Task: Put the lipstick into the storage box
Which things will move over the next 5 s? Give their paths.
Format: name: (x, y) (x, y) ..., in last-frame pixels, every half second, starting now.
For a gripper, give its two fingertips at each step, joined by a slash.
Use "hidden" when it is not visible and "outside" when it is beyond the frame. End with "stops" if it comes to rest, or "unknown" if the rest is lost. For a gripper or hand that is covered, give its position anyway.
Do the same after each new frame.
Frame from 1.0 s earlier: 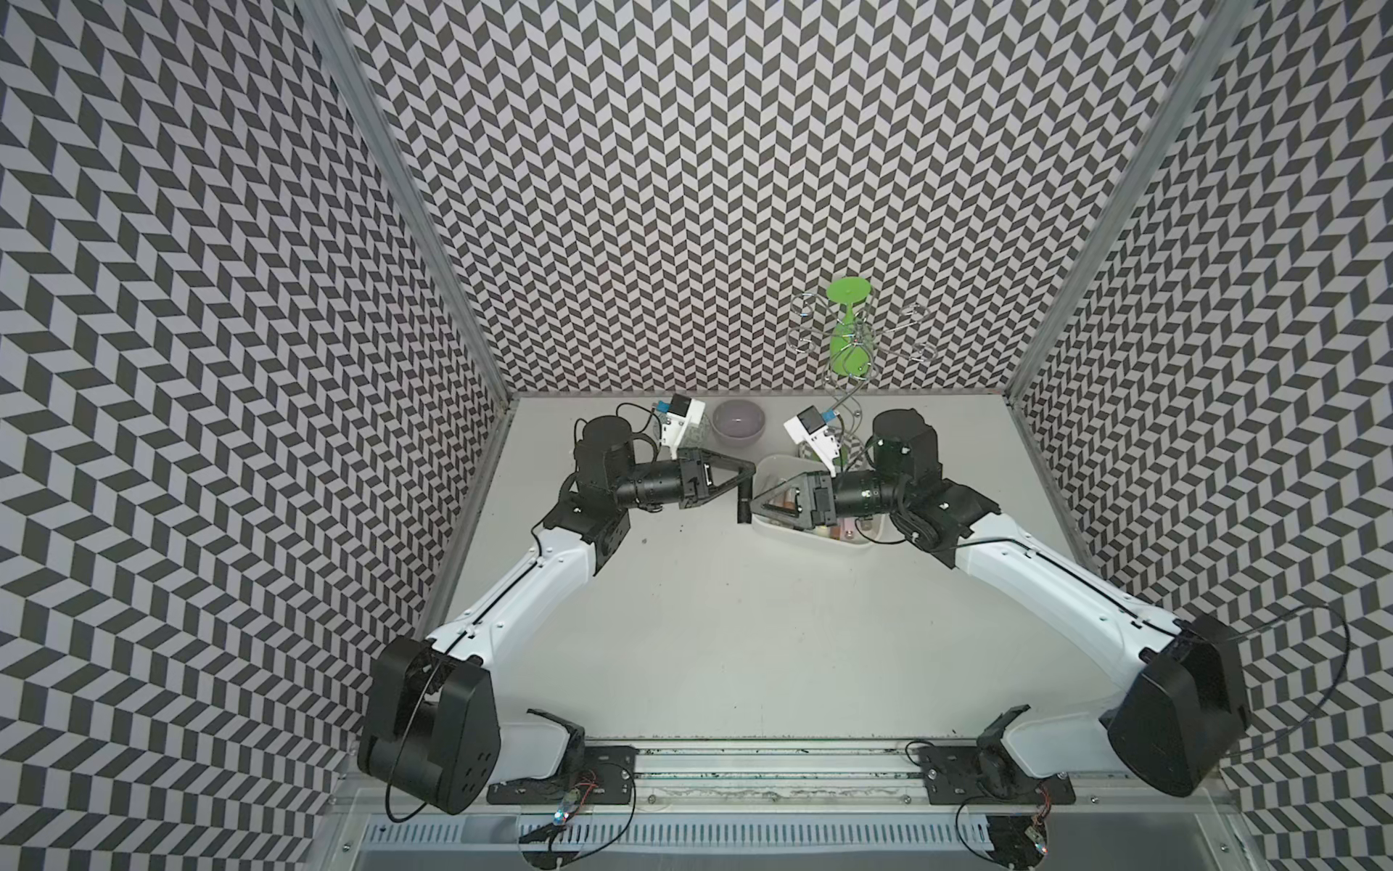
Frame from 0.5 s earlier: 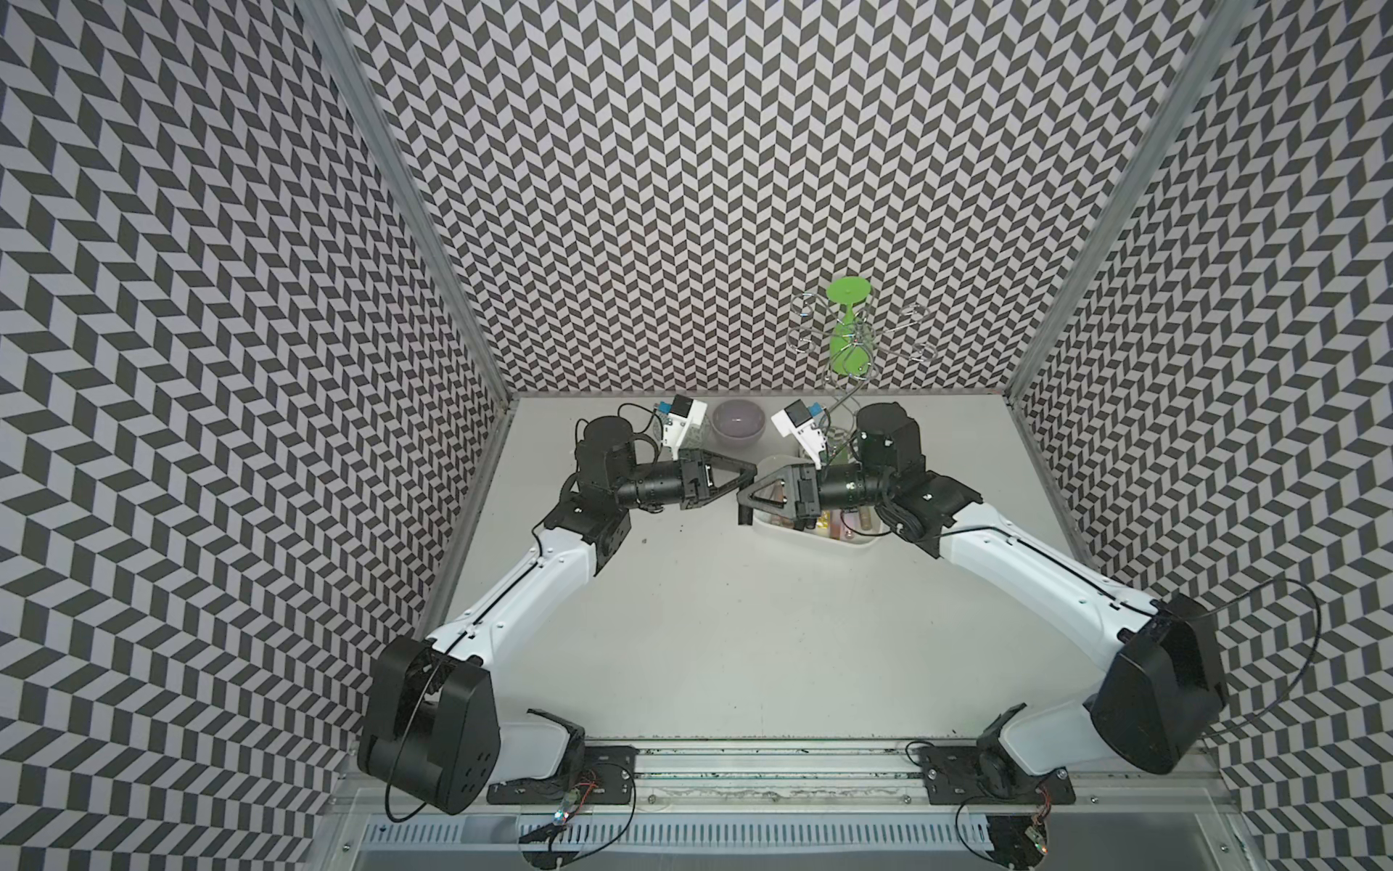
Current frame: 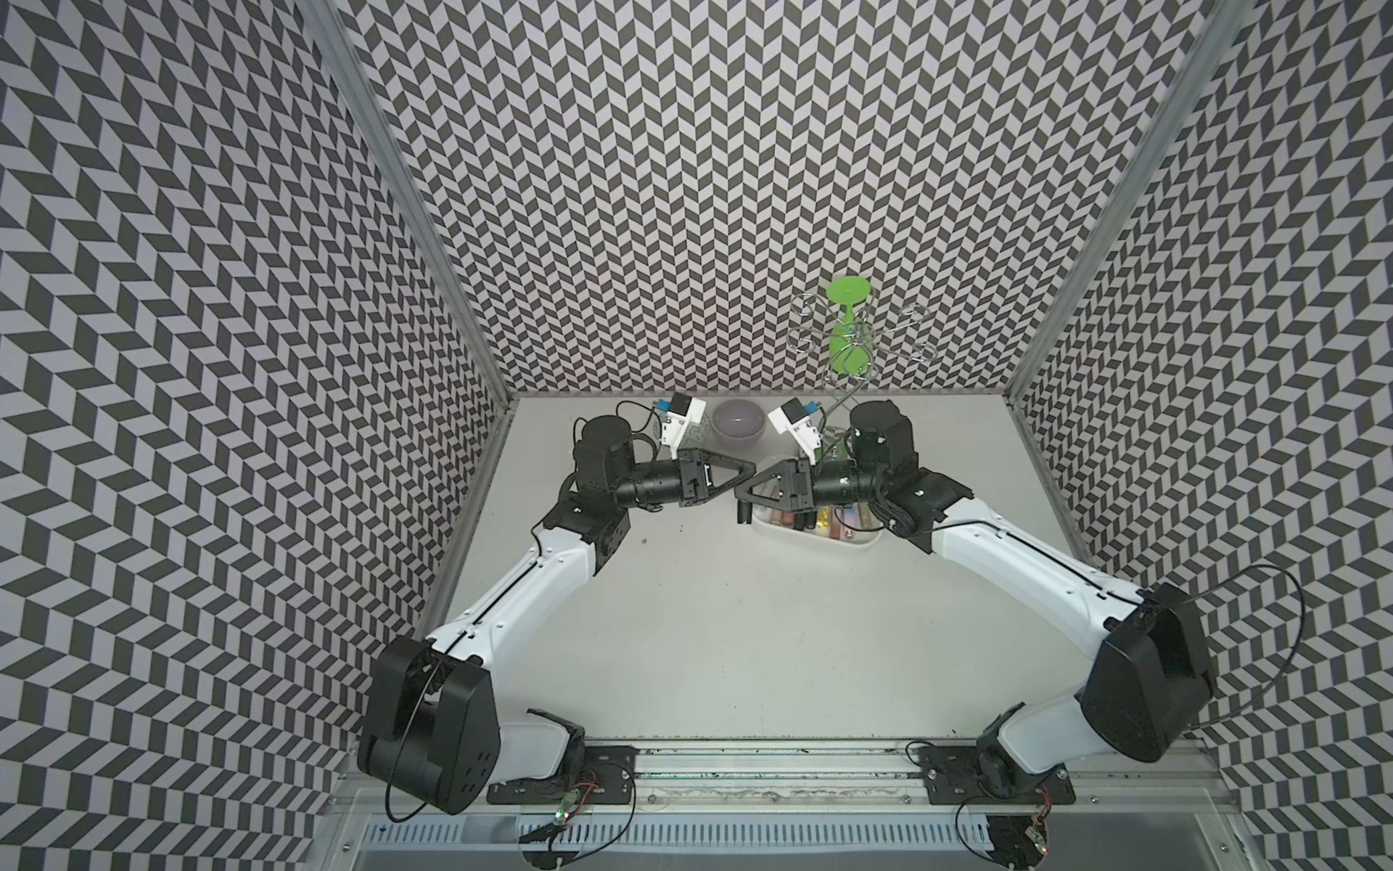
black lipstick tube: (744, 501) (768, 491) (821, 492) (856, 502) (859, 510) stops
robot's left gripper: (753, 471)/(756, 469) (742, 473)/(759, 462) (698, 486)/(733, 478) (691, 520)/(728, 512) (690, 525)/(727, 518) (689, 526)/(727, 519) (688, 526)/(726, 519) (688, 529)/(726, 521) (676, 524)/(717, 517) (624, 514)/(675, 508) (582, 539)/(638, 536)
robot's right gripper: (734, 493)/(737, 494) (738, 492)/(743, 492) (831, 481)/(840, 484) (853, 500)/(864, 501) (857, 508)/(868, 508) (855, 508)/(868, 508) (851, 507)/(869, 508) (828, 500)/(846, 501) (822, 508)/(839, 502) (847, 537)/(871, 505) (875, 519)/(923, 497)

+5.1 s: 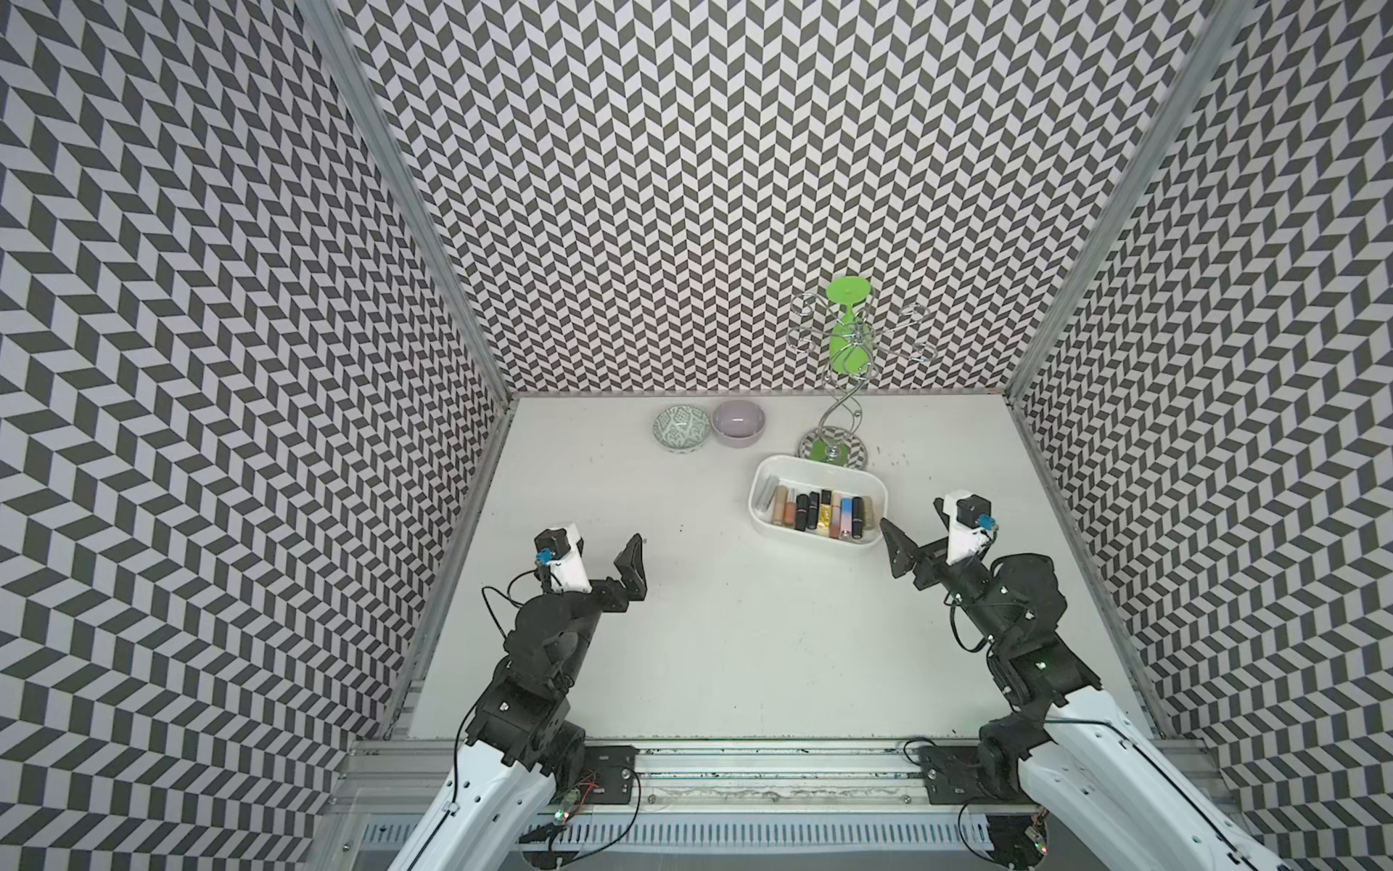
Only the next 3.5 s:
robot's left gripper: (581, 540)/(637, 537) (575, 535)/(635, 534) (573, 523)/(631, 521) (559, 507)/(615, 500) (565, 495)/(620, 494) stops
robot's right gripper: (883, 520)/(935, 502) (904, 507)/(959, 502) (922, 493)/(976, 495) stops

